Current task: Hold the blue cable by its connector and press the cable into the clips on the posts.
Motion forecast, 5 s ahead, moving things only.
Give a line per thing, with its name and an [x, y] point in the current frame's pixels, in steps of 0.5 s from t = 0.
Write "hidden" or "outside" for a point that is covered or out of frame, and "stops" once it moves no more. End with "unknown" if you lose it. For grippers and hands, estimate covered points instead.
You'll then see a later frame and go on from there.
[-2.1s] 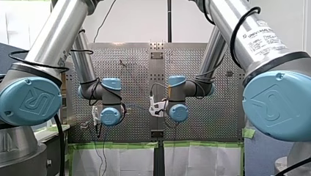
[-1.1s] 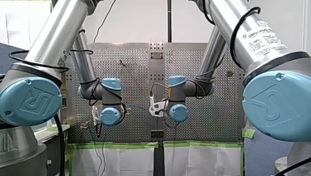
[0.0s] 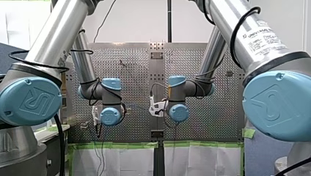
robot's left gripper: [122, 107] [122, 107] [122, 107] [122, 107] [122, 107] [122, 107] [122, 107] [122, 107] [122, 107] [122, 107] [114, 113]

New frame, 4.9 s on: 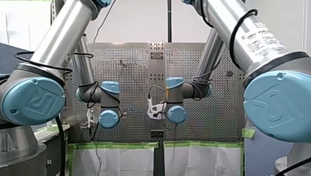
blue cable: [107, 136] [106, 135] [105, 134] [104, 130] [104, 126] [105, 121] [106, 117] [106, 115] [108, 114] [107, 113] [104, 113]
robot's left gripper: [117, 111] [106, 118] [109, 113] [109, 106] [112, 93] [114, 80] [114, 69] [117, 67] [118, 70] [117, 65] [116, 64]
robot's right gripper: [164, 107] [165, 115] [162, 110] [157, 90] [156, 82] [153, 76] [151, 69] [152, 63] [149, 65] [148, 60] [147, 60]

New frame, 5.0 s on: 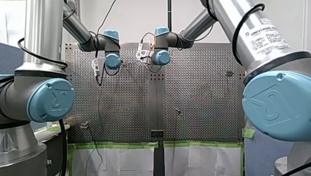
blue cable: [104, 113] [104, 113] [105, 113] [105, 113] [106, 113] [107, 113] [108, 113] [109, 112] [109, 111] [109, 112] [112, 112]
robot's right gripper: [147, 60] [146, 59] [146, 58] [147, 59] [148, 59] [153, 61] [161, 63] [165, 63] [163, 63] stops

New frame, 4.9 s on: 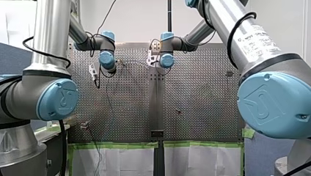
robot's left gripper: [113, 69] [117, 69] [117, 61] [116, 61] [116, 61] [116, 61] [120, 61] [125, 63] [130, 58] [132, 60] [133, 58]

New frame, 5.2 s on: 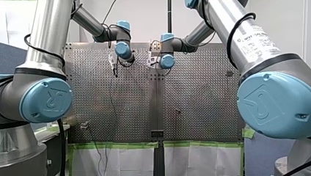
blue cable: [115, 111] [116, 110] [118, 110] [117, 109] [113, 108] [112, 106] [114, 103] [116, 98] [118, 96] [119, 96] [121, 97]
robot's left gripper: [132, 58] [132, 56] [134, 55] [135, 54] [140, 65] [147, 73] [155, 77] [159, 87] [162, 90] [165, 100] [168, 102]
robot's right gripper: [161, 65] [161, 65] [161, 65] [163, 68] [170, 76] [174, 75] [178, 80] [182, 86] [187, 93] [192, 101] [196, 113]

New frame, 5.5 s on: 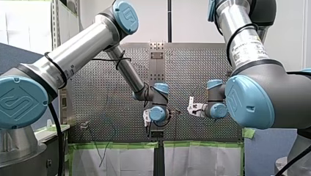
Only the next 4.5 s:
robot's left gripper: [168, 114] [170, 118] [174, 118] [180, 110] [180, 110] [178, 113] [176, 118] [175, 113] stops
robot's right gripper: [198, 111] [199, 115] [202, 113] [204, 110] [206, 108] [205, 109] [206, 111] [204, 110] stops

